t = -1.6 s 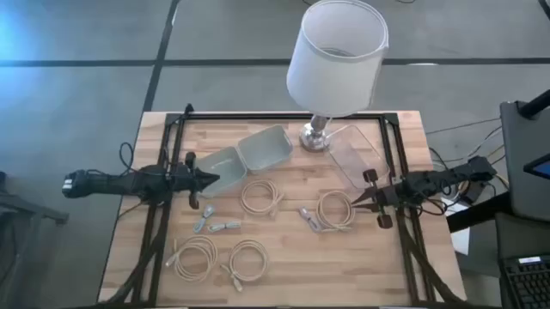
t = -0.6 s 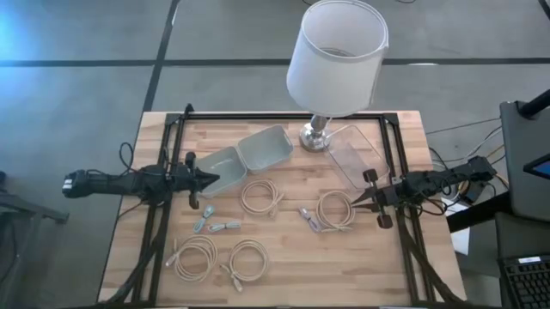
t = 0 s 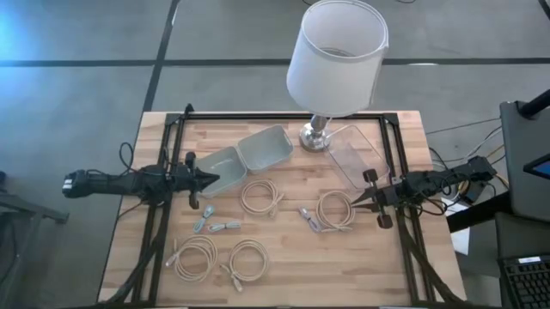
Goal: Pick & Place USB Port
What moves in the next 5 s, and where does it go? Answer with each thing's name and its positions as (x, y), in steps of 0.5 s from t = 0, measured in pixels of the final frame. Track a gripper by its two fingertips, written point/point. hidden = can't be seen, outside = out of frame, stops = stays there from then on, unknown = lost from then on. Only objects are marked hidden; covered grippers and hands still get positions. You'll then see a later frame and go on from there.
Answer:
robot's right gripper: (352, 207)/(351, 205) (352, 207)/(351, 205) (352, 207)/(351, 205) (352, 207)/(351, 205) (352, 207)/(351, 205) (352, 207)/(351, 205) (352, 207)/(351, 205) (351, 205)/(351, 203) (354, 199)/(354, 198) (366, 190)/(366, 188) (356, 173)/(356, 169)

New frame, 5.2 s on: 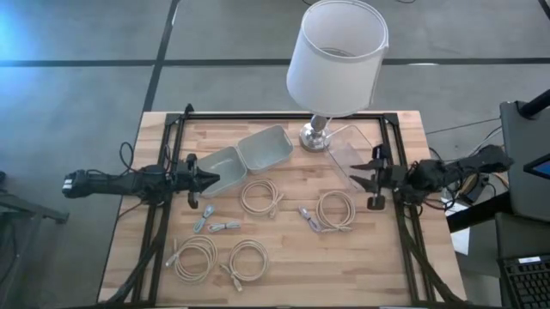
robot's left gripper: (220, 178)/(220, 179) (220, 178)/(220, 180) (220, 178)/(220, 179) (219, 181)/(219, 182) (218, 173)/(218, 180) (221, 176)/(222, 183) (202, 214)/(206, 218) (199, 213)/(204, 218) (204, 217)/(207, 220) (221, 214)/(222, 216) (233, 189)/(234, 190)
robot's right gripper: (347, 176)/(348, 168) (313, 192)/(314, 180) (309, 191)/(312, 182) (311, 208)/(312, 198) (312, 208)/(312, 198) (311, 206)/(311, 196) stops

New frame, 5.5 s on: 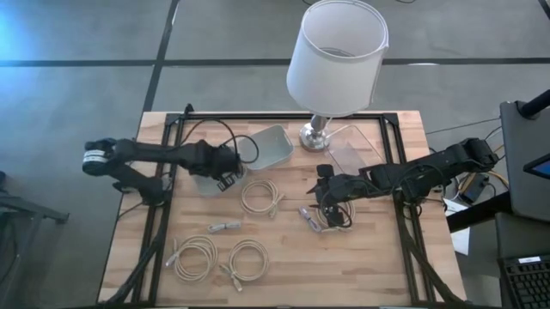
robot's left gripper: (218, 164)/(219, 166) (215, 165)/(217, 168) (218, 158)/(222, 165) (235, 159)/(238, 165) (241, 196)/(241, 202) (230, 219)/(230, 225) (225, 223)/(226, 228) (230, 225)/(230, 227) (245, 219)/(245, 221) (224, 180)/(224, 182) (225, 180)/(226, 182)

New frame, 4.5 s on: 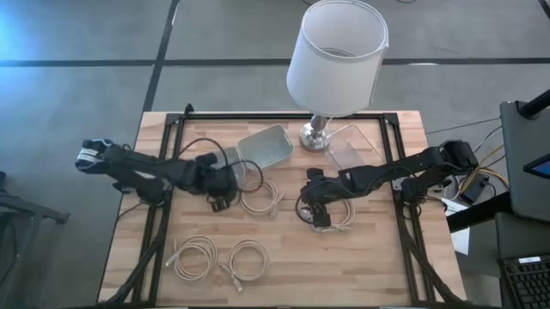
lavender bundled USB cable: (309, 220) (309, 220) (309, 220) (309, 220) (310, 220) (311, 220) (313, 220) (312, 219) (309, 215) (272, 181) (272, 180)
robot's left gripper: (224, 180)/(224, 182) (225, 180)/(226, 182) (225, 176)/(226, 179) (225, 172)/(228, 179) (242, 159)/(245, 166) (247, 157)/(249, 164) (248, 156)/(250, 164) (248, 156)/(251, 164) (252, 162)/(254, 170) (270, 178)/(270, 186) (276, 176)/(276, 184)
robot's right gripper: (302, 208)/(301, 198) (302, 208)/(300, 198) (302, 208)/(300, 198) (302, 208)/(300, 198) (304, 211)/(305, 201) (302, 213)/(305, 205) (304, 214)/(306, 208) (305, 214)/(305, 214) (288, 208)/(288, 208) (269, 186)/(269, 186) (267, 179)/(267, 179)

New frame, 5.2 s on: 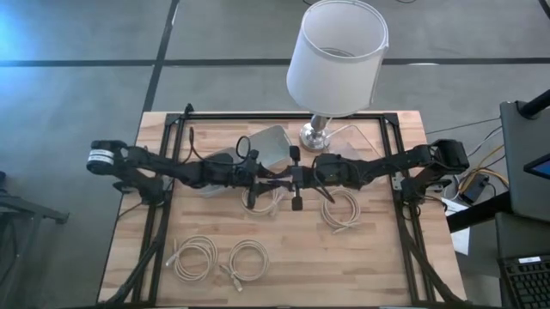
lavender bundled USB cable: (272, 179) (272, 180) (272, 181) hidden hidden hidden hidden (223, 174) stops
robot's left gripper: (280, 177)/(280, 185) (281, 180)/(281, 182) (277, 183)/(277, 185) (240, 167)/(241, 169) (214, 173)/(216, 174) (215, 173)/(218, 179) (220, 168)/(223, 174) (213, 213)/(213, 219) (203, 241)/(202, 248) (202, 247)/(202, 254) (207, 234)/(207, 241)
robot's right gripper: (267, 179)/(267, 179) (267, 180)/(267, 178) (272, 185)/(271, 176) (289, 192)/(288, 183) (290, 195)/(289, 186) (289, 195)/(289, 186) (290, 195)/(289, 186) (290, 195)/(290, 187) (290, 195)/(289, 186) (288, 193)/(286, 183) (287, 192)/(285, 183)

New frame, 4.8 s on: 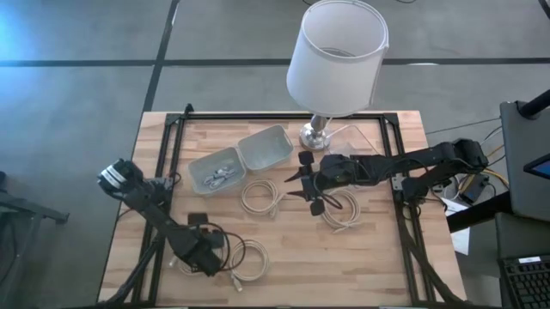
coiled beige cable: (197, 254) (201, 251) (212, 245) (227, 222) (254, 176) (265, 146) stops
robot's left gripper: (204, 240)/(205, 246) (209, 232)/(209, 238) (213, 235)/(213, 235) (233, 211)/(233, 212) (248, 160)/(248, 160) (259, 125)/(259, 126) (259, 129)/(260, 131) (258, 125)/(261, 132) (254, 128)/(258, 136) (265, 165)/(266, 175) (265, 204)/(265, 213)
robot's right gripper: (287, 192)/(285, 183) (287, 192)/(285, 183) (287, 192)/(285, 183) (287, 192)/(286, 184) (292, 196)/(292, 189) (297, 201)/(297, 194) (299, 202)/(299, 195) (299, 202)/(299, 195) (299, 202)/(299, 195) (299, 201)/(298, 195) (295, 197)/(295, 188)

